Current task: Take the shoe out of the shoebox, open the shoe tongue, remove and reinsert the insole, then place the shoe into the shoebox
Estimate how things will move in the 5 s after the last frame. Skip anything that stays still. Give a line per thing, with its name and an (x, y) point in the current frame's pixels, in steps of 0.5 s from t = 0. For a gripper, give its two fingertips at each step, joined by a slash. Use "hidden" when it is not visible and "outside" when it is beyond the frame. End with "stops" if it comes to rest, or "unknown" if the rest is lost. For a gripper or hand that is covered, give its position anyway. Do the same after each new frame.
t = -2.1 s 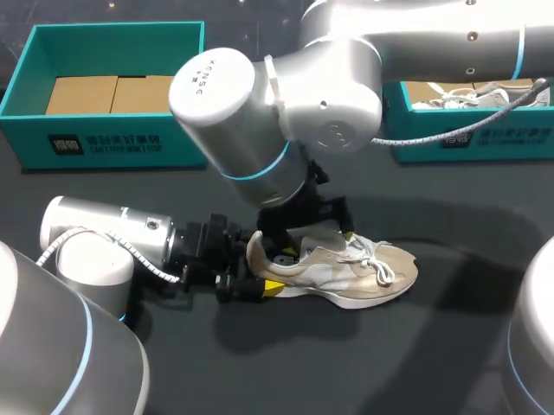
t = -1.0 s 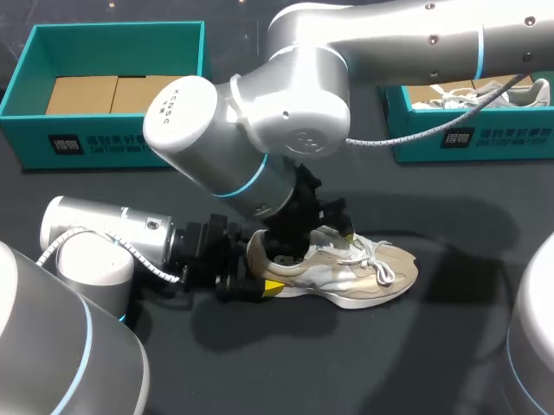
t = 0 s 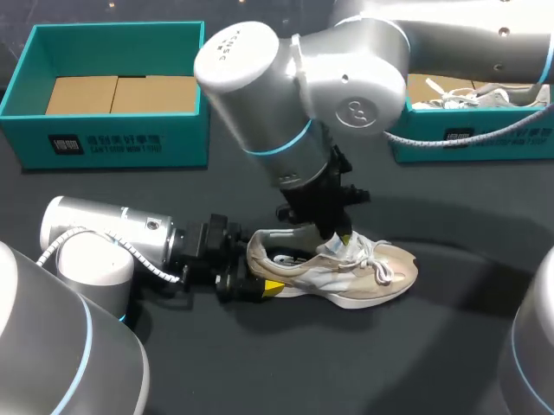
robot's right gripper: (341, 244)/(343, 244) (357, 236)/(358, 236) (370, 238)/(372, 238) (391, 245)/(393, 245) (399, 250)/(413, 248) (407, 253)/(426, 251) (415, 224)/(436, 219) (382, 189)/(403, 176) (339, 190)/(354, 172) (334, 213)/(335, 208) (330, 215)/(330, 215)

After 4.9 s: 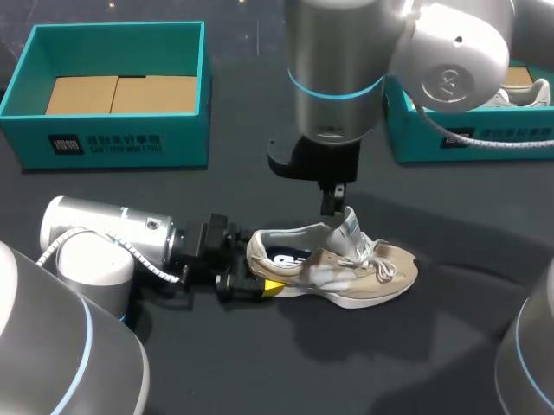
robot's right gripper: (332, 216)/(332, 215) (301, 224)/(301, 224) (282, 229)/(282, 229) (281, 244)/(281, 244) (288, 251)/(288, 251) (298, 264)/(298, 264) (311, 268)/(311, 268) (318, 270)/(319, 256) (321, 272)/(321, 255) (321, 271)/(320, 262) (320, 277)/(319, 269)

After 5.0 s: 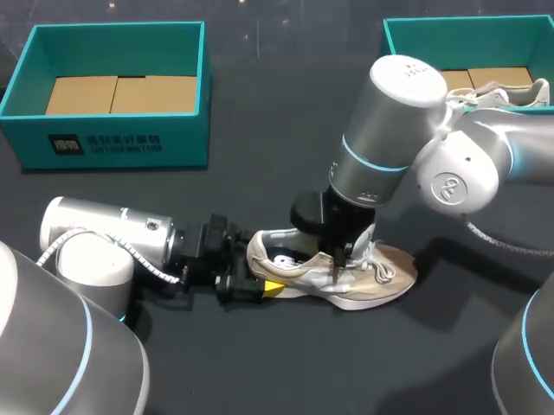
black insole: (329, 271) (330, 270) (331, 269) (334, 265) (325, 258) (310, 251) stops
robot's right gripper: (320, 277)/(319, 269) (318, 275)/(318, 273) (322, 270)/(322, 268) (330, 261)/(329, 259) (316, 245)/(315, 243) (300, 242)/(298, 238) (298, 262)/(294, 225) (294, 263)/(292, 218) (281, 260)/(285, 215) (289, 251)/(299, 217) (285, 247)/(292, 224)

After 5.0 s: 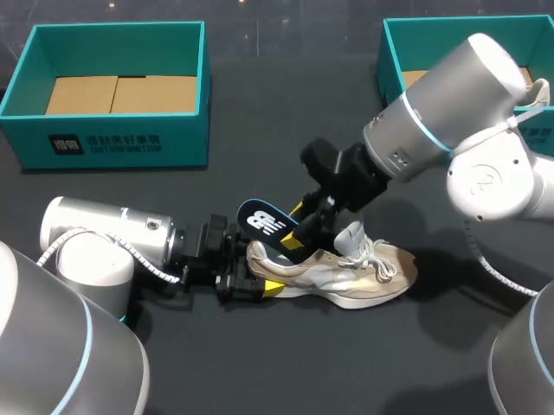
black insole: (307, 247) (307, 248) (306, 250) (306, 252) (297, 246) (275, 232) (255, 216) (254, 208) (268, 199) (287, 202) (306, 205)
robot's right gripper: (285, 247)/(292, 224) (279, 246)/(286, 227) (278, 249)/(281, 238) (276, 252)/(279, 243) (278, 247)/(278, 246) (247, 228)/(247, 227) (222, 210)/(222, 208) (231, 199)/(231, 197) (243, 178)/(243, 177) (265, 178)/(265, 176) (292, 179)/(292, 178)

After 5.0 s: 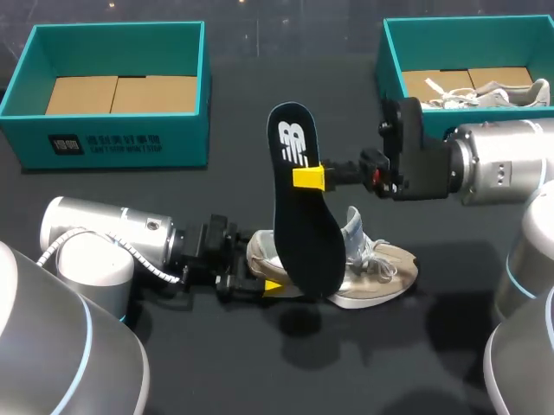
black insole: (306, 205) (321, 211) (337, 217) (342, 220) stops
robot's left gripper: (284, 251)/(283, 286) (284, 251)/(283, 286) (284, 251)/(283, 286) (283, 251)/(282, 288) (272, 251)/(270, 289) (269, 246)/(265, 284) (265, 239)/(261, 279) (269, 238)/(264, 278) (276, 233)/(270, 272) (277, 237)/(272, 274) (287, 227)/(281, 266)
robot's right gripper: (292, 179)/(292, 178) (304, 181)/(304, 180) (327, 194)/(327, 193) stops

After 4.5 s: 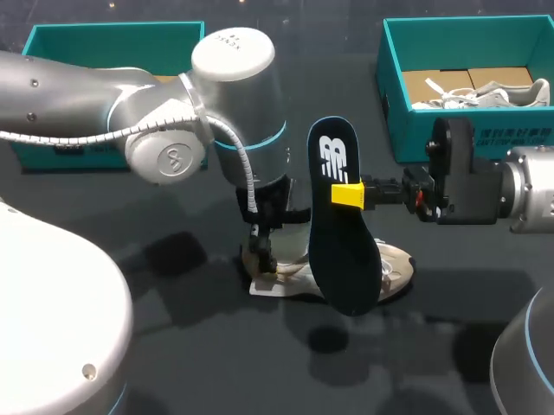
beige sneaker: (327, 265) (327, 265) (327, 265) (327, 265) (327, 265) (329, 265) (320, 255) (305, 243) (299, 241) (299, 246) (299, 251)
robot's left gripper: (277, 237)/(272, 274) (287, 227)/(281, 266) (296, 213)/(291, 252) (309, 215)/(305, 249) (314, 235)/(312, 252) (313, 248)/(313, 249) (314, 235)/(313, 235) (309, 224)/(308, 225) (304, 213)/(302, 214) (302, 233)/(301, 233) (311, 242)/(309, 242)

